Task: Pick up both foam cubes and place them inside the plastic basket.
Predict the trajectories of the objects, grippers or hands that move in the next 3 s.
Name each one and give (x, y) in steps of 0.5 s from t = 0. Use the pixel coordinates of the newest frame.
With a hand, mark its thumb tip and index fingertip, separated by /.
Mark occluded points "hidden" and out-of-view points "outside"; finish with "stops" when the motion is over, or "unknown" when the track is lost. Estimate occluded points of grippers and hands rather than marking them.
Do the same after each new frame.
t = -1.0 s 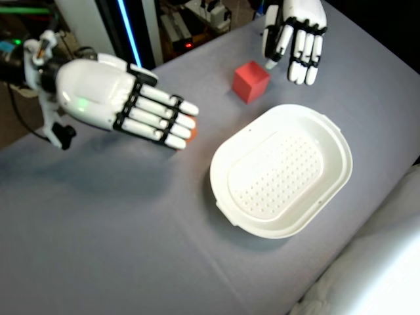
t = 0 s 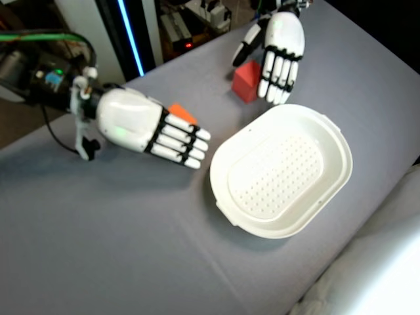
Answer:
red foam cube: (251, 82) (251, 78) (284, 79) (305, 119) (291, 138) stops
orange foam cube: (178, 125) (176, 123) (208, 117) (247, 151) (303, 179) stops
left robot hand: (164, 112)/(209, 136) (161, 117)/(188, 139) (192, 112)/(222, 137) (231, 142)/(262, 173) (249, 133)/(290, 180) (230, 89)/(282, 126) (163, 60)/(207, 71)
right robot hand: (234, 64)/(261, 96) (243, 64)/(249, 98) (272, 65)/(291, 98) (289, 112)/(316, 141) (282, 116)/(335, 149) (287, 73)/(352, 88) (304, 40)/(379, 44)

